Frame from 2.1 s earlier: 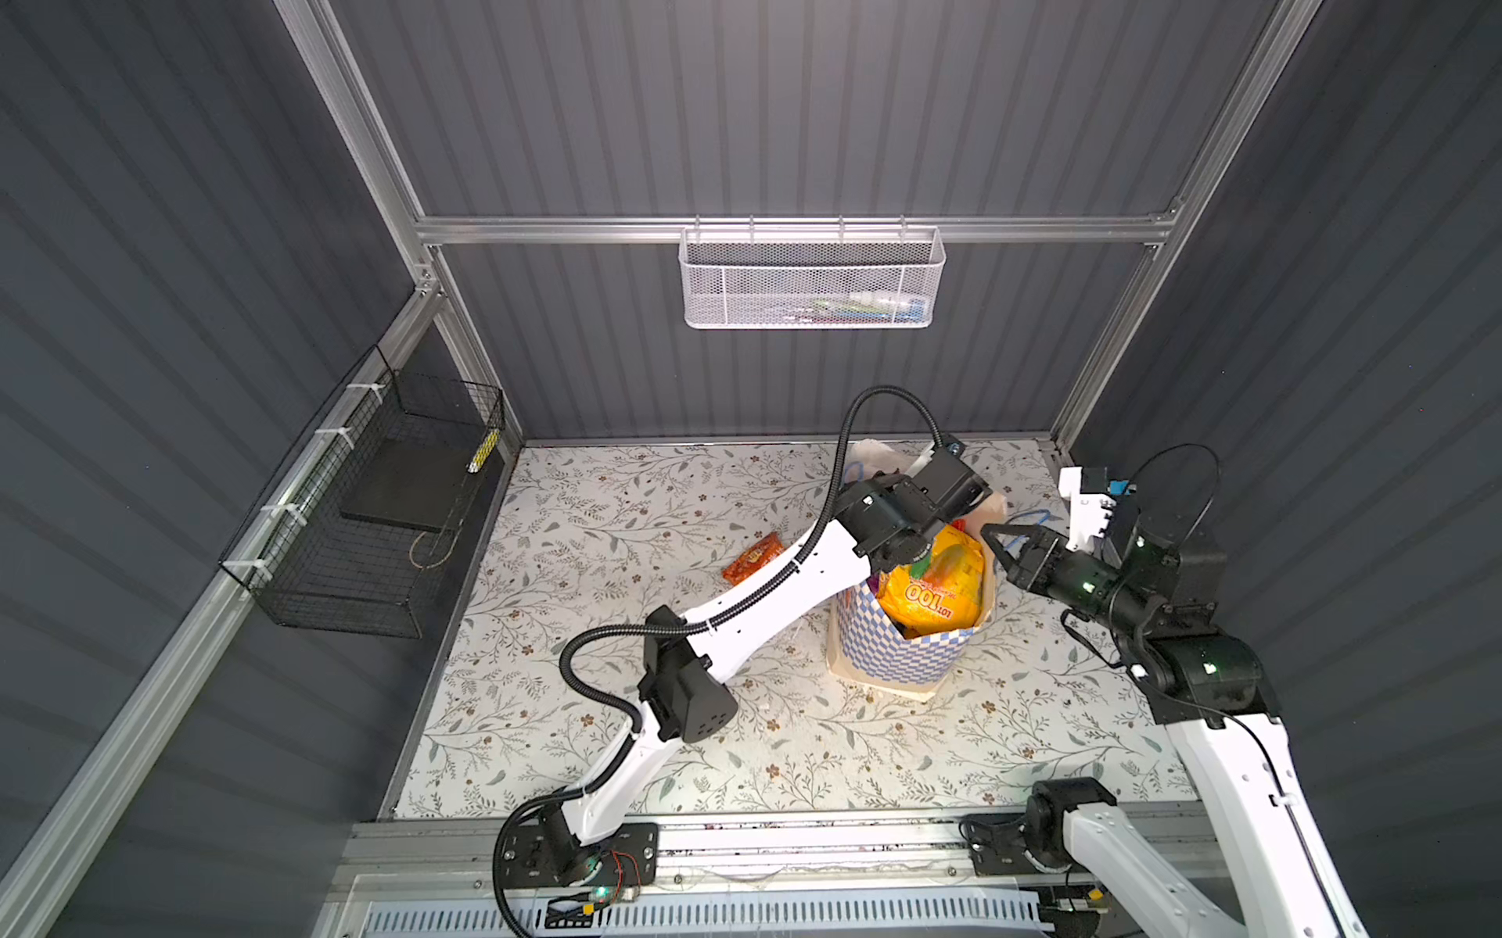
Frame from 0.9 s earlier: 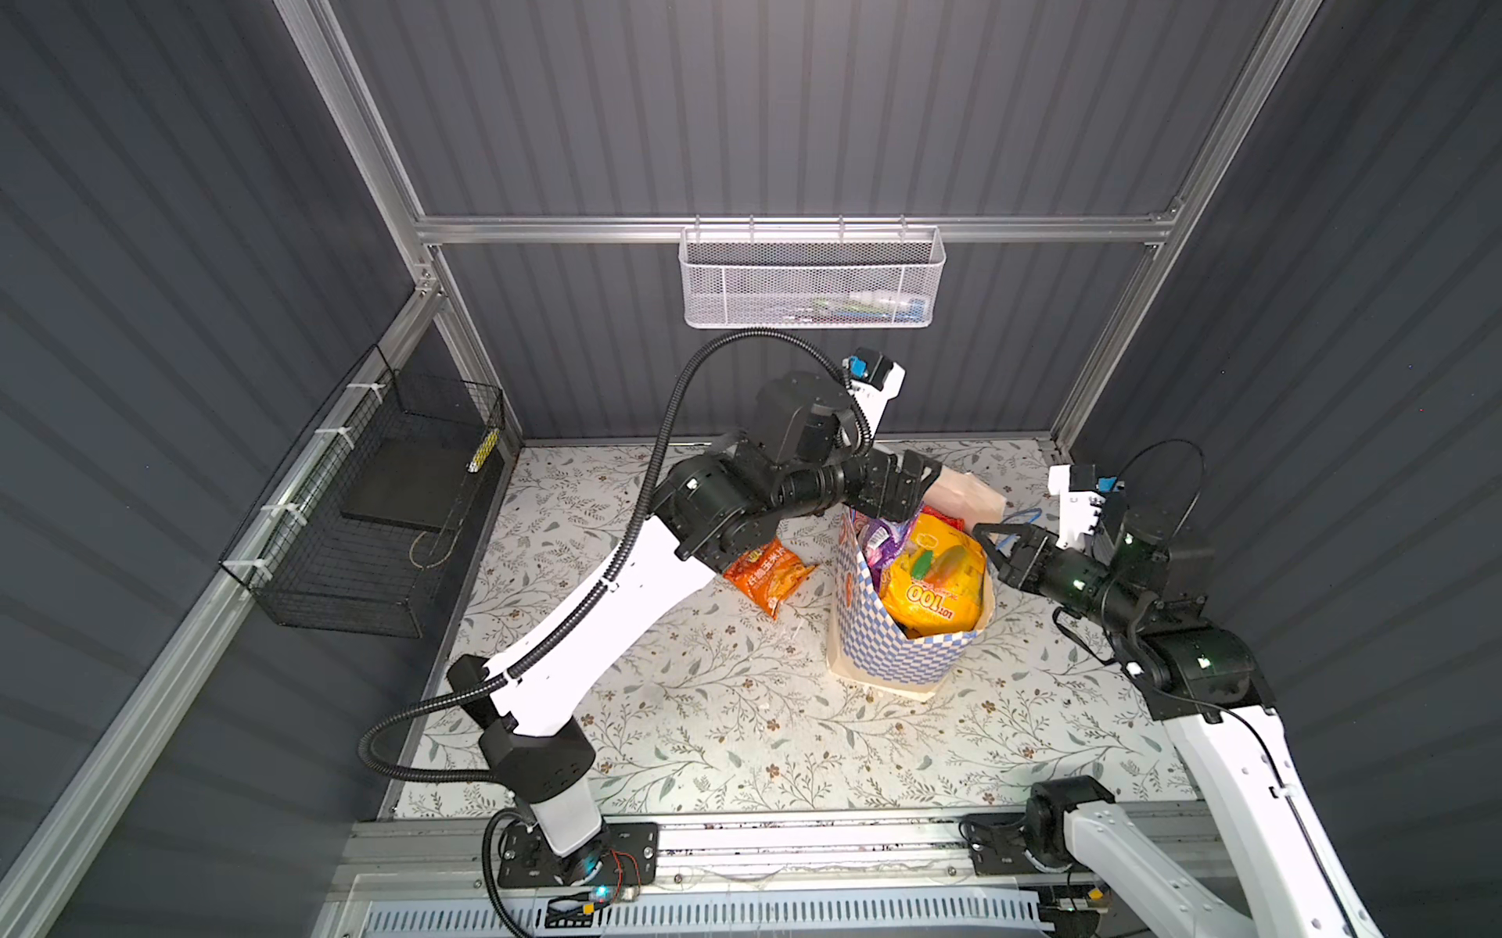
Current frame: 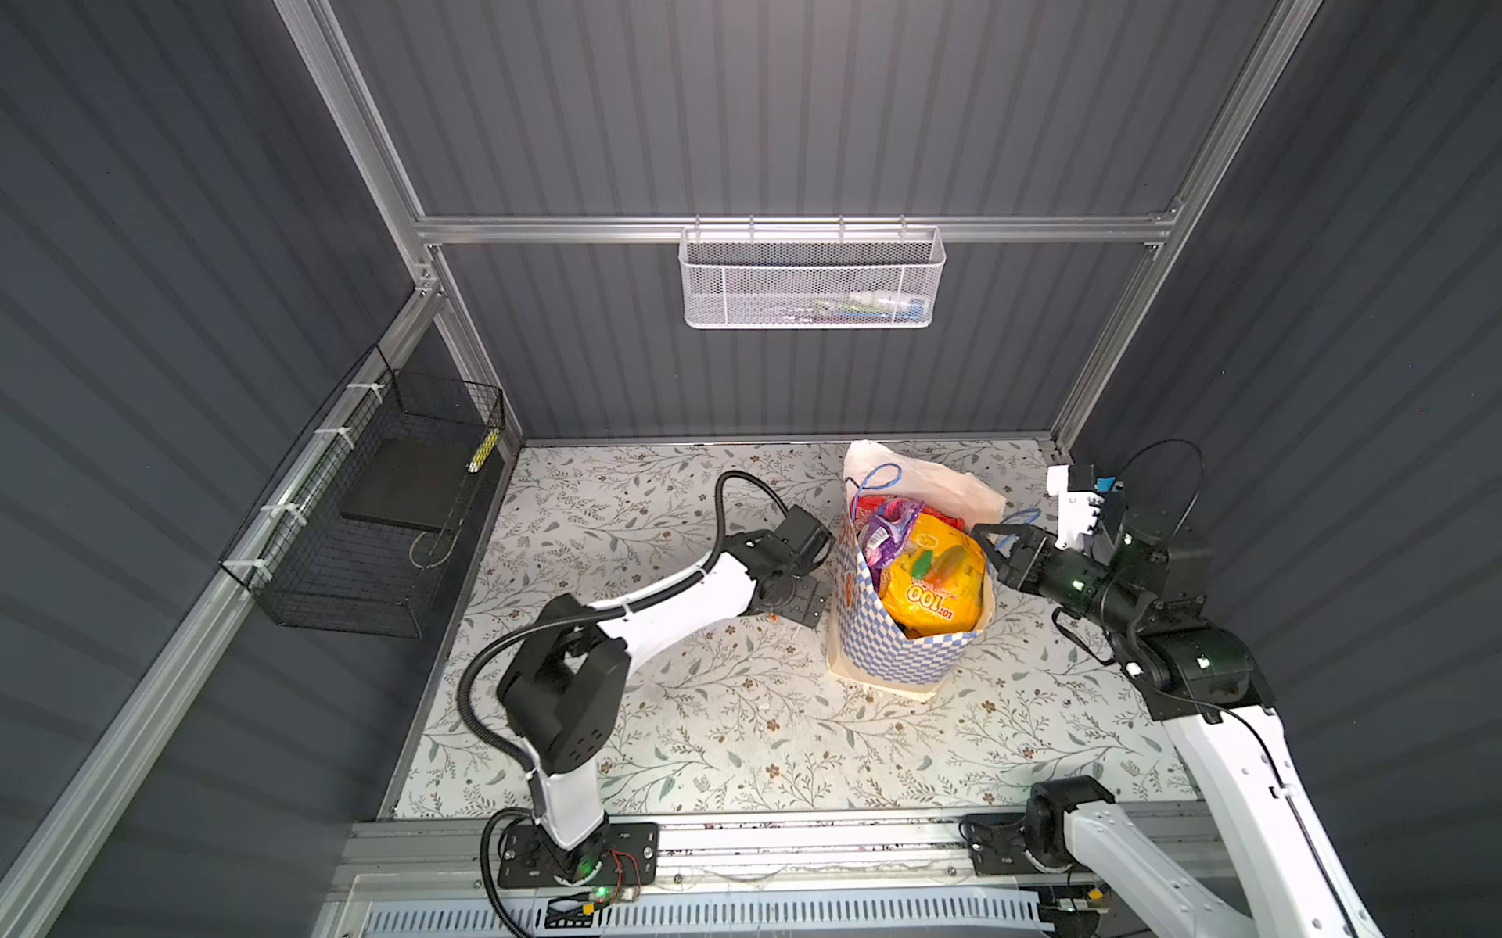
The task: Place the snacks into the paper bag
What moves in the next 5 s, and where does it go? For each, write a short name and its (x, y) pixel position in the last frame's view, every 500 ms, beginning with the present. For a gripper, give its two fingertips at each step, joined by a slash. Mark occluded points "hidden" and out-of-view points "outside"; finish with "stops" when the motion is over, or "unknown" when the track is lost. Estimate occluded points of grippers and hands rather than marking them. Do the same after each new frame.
orange snack packet: hidden (781, 589) hidden hidden hidden (776, 525) (805, 447) (909, 491) (943, 545) (936, 573) (924, 587)
left gripper: (812, 617)/(779, 600) (800, 611)/(775, 598) (796, 605)/(781, 598) (793, 594)/(781, 588) (792, 564)/(781, 559) (793, 530)/(783, 525) (813, 482)/(802, 477) (914, 526)/(906, 520) (943, 578)/(935, 571) (942, 579)/(931, 585) (944, 551)/(930, 572)

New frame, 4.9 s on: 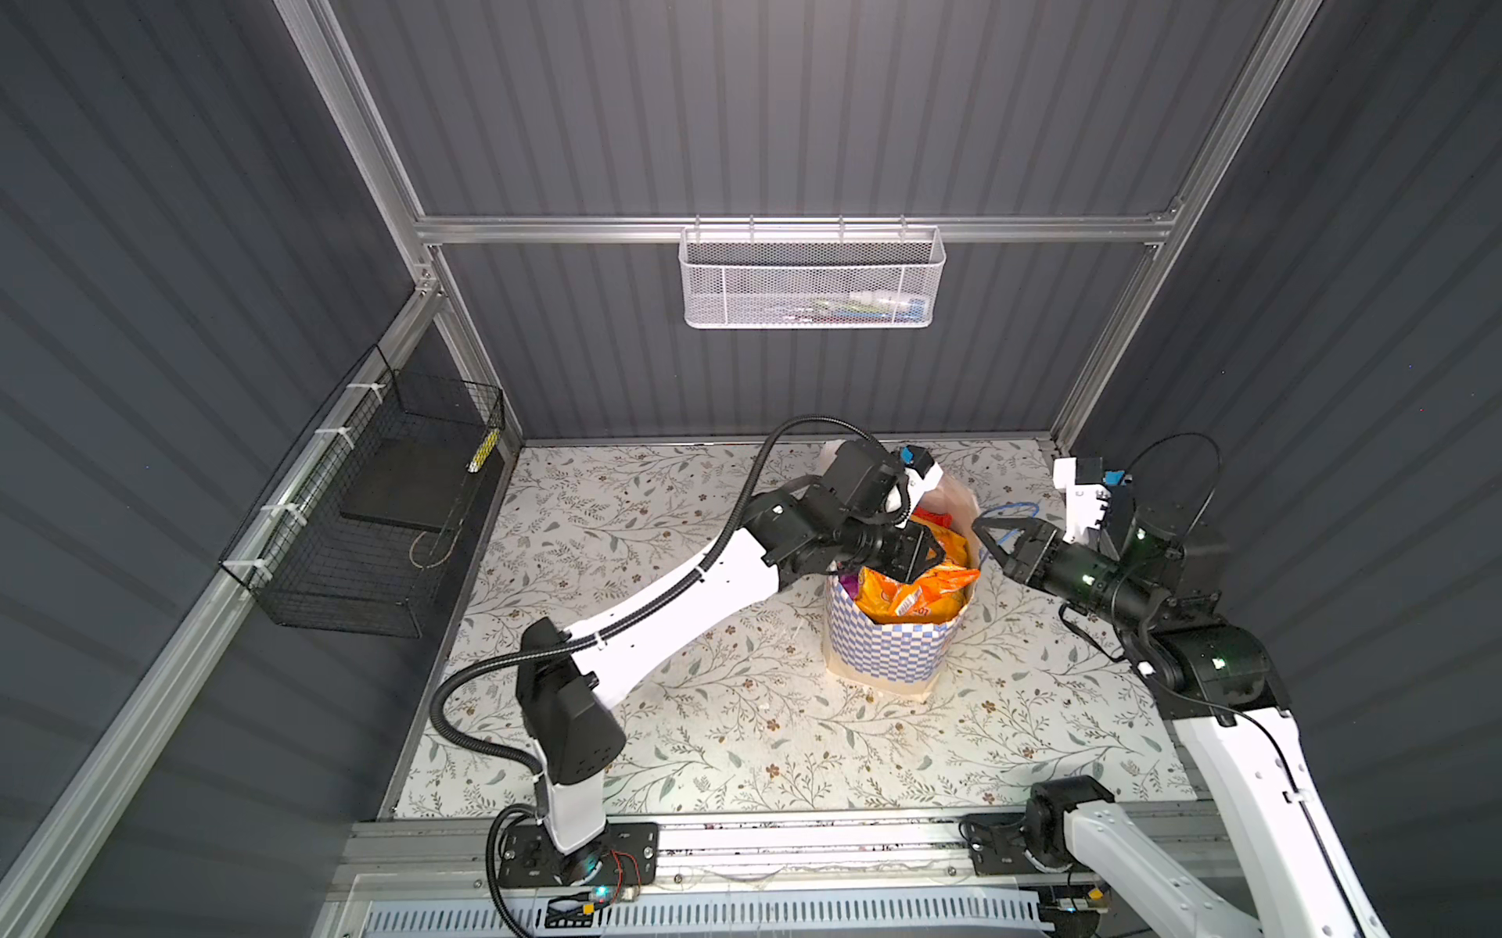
orange snack packet: (925, 586) (923, 588) (922, 589) (922, 589) (920, 592) (852, 581) (840, 591) (846, 585) stops
blue checkered paper bag: (897, 575) (897, 575) (897, 575) (897, 575) (897, 576) (853, 586) (821, 584) stops
left gripper: (943, 551)/(929, 572) (946, 550)/(931, 573) (938, 546)/(922, 569) (902, 541)/(882, 549) (866, 526)/(852, 524) (851, 520)/(839, 517) (798, 528)/(784, 525) (798, 492)/(786, 533) (783, 544)/(767, 564) (770, 582)/(753, 579) (766, 564)/(753, 560)
right gripper: (974, 518)/(976, 525) (975, 521)/(978, 528) (976, 523)/(979, 530) (976, 523)/(979, 530) (952, 512)/(954, 519) (882, 473)/(884, 480) (854, 469)/(857, 476) (860, 469)/(862, 476) (864, 468)/(866, 475) (871, 467)/(874, 474) (884, 467)/(887, 474)

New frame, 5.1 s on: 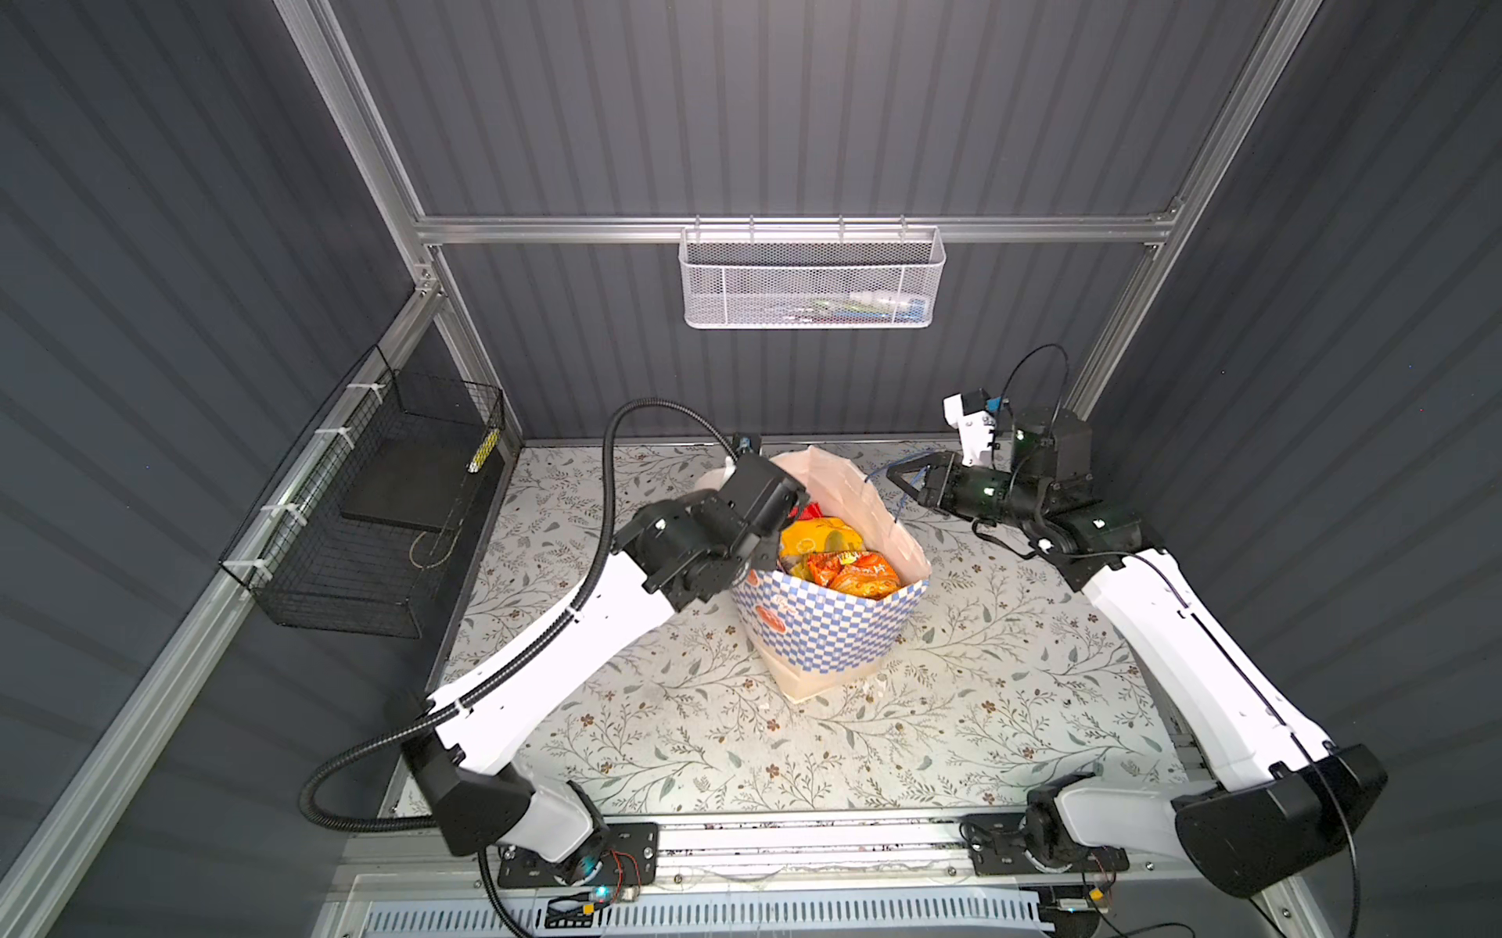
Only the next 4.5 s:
orange snack packet: (854, 575) (832, 564) (818, 553) (812, 561) stops
blue checkered paper bag: (824, 575) (815, 570) (800, 552) (788, 555) stops
left gripper: (765, 560)/(753, 556) (752, 521)/(742, 516) (743, 494)/(733, 492) (722, 508)/(716, 520) (725, 495)/(721, 536) (671, 545)/(644, 560) (638, 569)/(594, 578) (615, 582)/(556, 593) (631, 570)/(580, 577) (629, 565)/(575, 572)
right gripper: (887, 467)/(889, 474) (885, 458)/(887, 465) (877, 456)/(879, 463) (878, 469)/(881, 476) (886, 453)/(888, 462) (958, 491)/(959, 534) (986, 529)/(979, 572) (997, 563)/(983, 596) (986, 553)/(974, 591) (983, 551)/(976, 591)

